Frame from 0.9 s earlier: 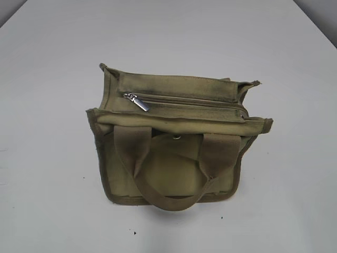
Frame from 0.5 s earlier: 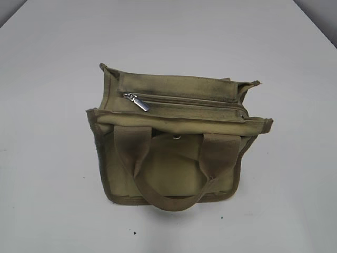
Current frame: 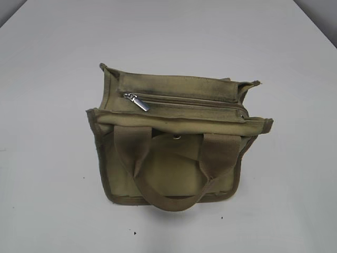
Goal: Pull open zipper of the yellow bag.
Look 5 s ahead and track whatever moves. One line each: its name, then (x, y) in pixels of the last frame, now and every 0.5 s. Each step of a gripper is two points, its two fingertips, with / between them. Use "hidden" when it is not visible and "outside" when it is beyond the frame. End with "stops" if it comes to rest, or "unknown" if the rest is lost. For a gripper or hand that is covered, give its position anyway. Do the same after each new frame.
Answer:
robot's left gripper: outside outside outside (73, 73)/(85, 62) (126, 85)/(138, 75) (121, 98)/(134, 88) (138, 90)/(150, 81) (148, 84)/(149, 83) (147, 85)/(148, 84) (148, 87)/(149, 86) (150, 83)/(151, 82)
robot's right gripper: outside outside outside (233, 141)/(254, 107) (173, 99)/(194, 74) (164, 87)/(186, 63) (145, 89)/(164, 63) (136, 96)/(148, 76) (139, 109)/(146, 97) (151, 114)/(151, 114) (248, 116)/(248, 115)

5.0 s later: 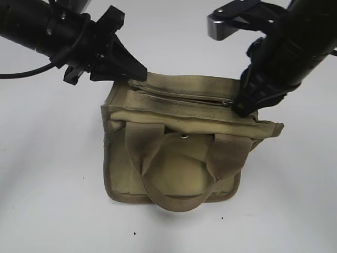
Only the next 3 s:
robot's left gripper: (150, 83)/(151, 82) (150, 84)/(151, 83) (105, 60)/(124, 54) outside outside stops
robot's right gripper: (240, 114)/(240, 114) (278, 127)/(279, 126) (304, 119)/outside (215, 115)/outside outside stops

